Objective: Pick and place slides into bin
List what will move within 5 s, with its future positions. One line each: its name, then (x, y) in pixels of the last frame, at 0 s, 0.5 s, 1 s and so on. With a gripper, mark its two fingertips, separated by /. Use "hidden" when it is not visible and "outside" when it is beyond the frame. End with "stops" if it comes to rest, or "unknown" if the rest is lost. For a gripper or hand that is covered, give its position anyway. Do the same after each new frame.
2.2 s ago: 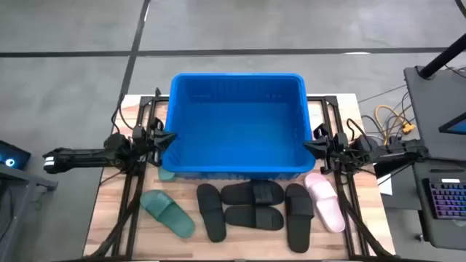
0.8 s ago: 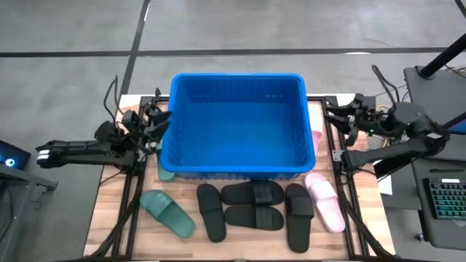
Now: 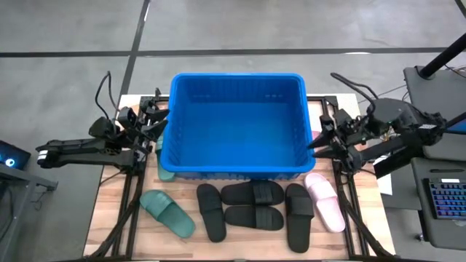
robot's left gripper: (178, 114)/(177, 123) (179, 114)/(178, 123) (185, 113)/(185, 121) (187, 114)/(187, 122) (183, 112)/(182, 120) (182, 113)/(182, 121) (183, 114)/(182, 122) (184, 115)/(183, 124) stops
robot's right gripper: (311, 157)/(307, 150) (319, 192)/(313, 183) (321, 233)/(317, 224) (313, 233)/(313, 224) (304, 235)/(305, 226) (303, 227)/(306, 219) (295, 218)/(297, 210) (296, 219)/(297, 208) (298, 214)/(299, 204) (297, 210)/(299, 205) (299, 213)/(299, 213)

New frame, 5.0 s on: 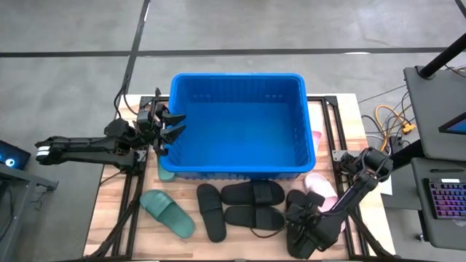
black slide sandal: (299, 223) (290, 233) (280, 235) (266, 206) (257, 166) (260, 130) (269, 109) (271, 105) (271, 110) (274, 116) (278, 119)
robot's left gripper: (187, 117)/(186, 125) (187, 117)/(186, 125) (187, 117)/(186, 125) (183, 117)/(182, 126) (180, 115)/(178, 124) (182, 116)/(181, 125) (184, 115)/(184, 123) (183, 110)/(183, 118) stops
robot's right gripper: (299, 213)/(299, 213) (298, 217)/(298, 217) (283, 218)/(283, 218) (269, 183)/(269, 183) (260, 150)/(260, 149) (266, 111)/(266, 111) (273, 89)/(273, 89) (270, 94)/(270, 94) (271, 97)/(271, 97) (272, 106)/(272, 106) (274, 104)/(274, 104)

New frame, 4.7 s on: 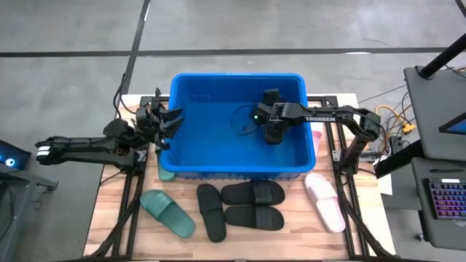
robot's left gripper: (184, 110)/(184, 117) (183, 108)/(184, 115) (183, 108)/(184, 115) (183, 108)/(184, 115) (183, 108)/(184, 115) (183, 108)/(184, 115) (183, 109)/(184, 117) (184, 110)/(184, 118) (185, 114)/(185, 123) (198, 130)/(195, 139) (218, 143)/(213, 151)
robot's right gripper: (269, 105)/(269, 105) (276, 107)/(276, 107) (278, 111)/(278, 111) (278, 113)/(278, 113) (278, 115)/(278, 111) (279, 117)/(279, 110) (282, 117)/(282, 110) (282, 116)/(282, 109) (269, 92)/(273, 87) (282, 99)/(286, 95) (290, 110)/(294, 105)

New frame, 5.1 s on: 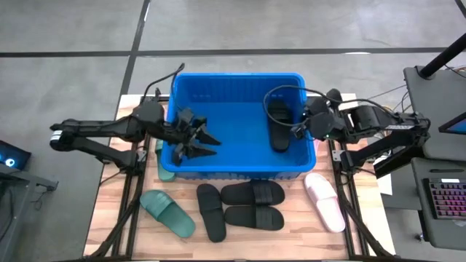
black slide sandal: (253, 193) (253, 193) (253, 193) (253, 193) (253, 193) (253, 193) (254, 193) (254, 192) (255, 192) (258, 193) (264, 191)
robot's left gripper: (222, 145)/(217, 153) (249, 176)/(248, 186) (254, 198)/(257, 205) (255, 208)/(260, 213) (253, 204)/(259, 207) (255, 197)/(261, 199) (257, 191)/(263, 193) (257, 193)/(263, 196) (262, 197)/(268, 199) (268, 202)/(269, 202) (270, 203)/(270, 203)
robot's right gripper: (296, 106)/(300, 102) (310, 100)/(313, 98) (314, 99)/(317, 96) stops

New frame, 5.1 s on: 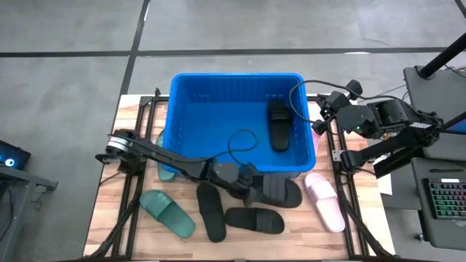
black slide sandal: (265, 190) (255, 146) (248, 126) (242, 111) (237, 100) (233, 99) (234, 100) (234, 100) (235, 101) (236, 101) (237, 92)
robot's left gripper: (269, 200)/(269, 200) (260, 157)/(260, 157) (251, 125)/(251, 125) (251, 124)/(251, 124) (249, 115)/(249, 115) (248, 114)/(248, 114) (249, 115)/(249, 115) (249, 114)/(249, 114) (248, 113)/(250, 116) (247, 112)/(250, 116) (240, 103)/(248, 116)
robot's right gripper: (314, 98)/(316, 96) (308, 101)/(309, 98) (302, 122)/(302, 111) (273, 125)/(274, 112) (257, 111)/(260, 98) (247, 106)/(250, 96) (247, 103)/(247, 102) (247, 100)/(247, 100) (247, 98)/(247, 98) (248, 98)/(248, 98) (252, 86)/(252, 86)

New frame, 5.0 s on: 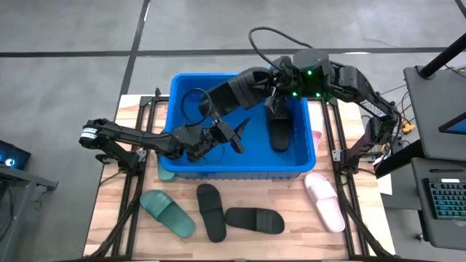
black slide sandal: (237, 92) (247, 75) (256, 78) (262, 98) (261, 114) (259, 117) (257, 119) stops
robot's left gripper: (240, 103)/(248, 116) (221, 92)/(233, 106) (192, 88)/(204, 100) (191, 96)/(201, 110) (184, 97)/(194, 111) (184, 95)/(195, 109) (189, 95)/(200, 107) stops
robot's right gripper: (252, 86)/(252, 86) (259, 73)/(260, 73) (267, 75)/(267, 75) (269, 92)/(269, 92) (264, 105)/(264, 105) (258, 111)/(258, 111) (258, 110)/(258, 110) (256, 114)/(256, 114) (258, 113)/(258, 113) (259, 111)/(259, 110) (258, 111)/(258, 107)

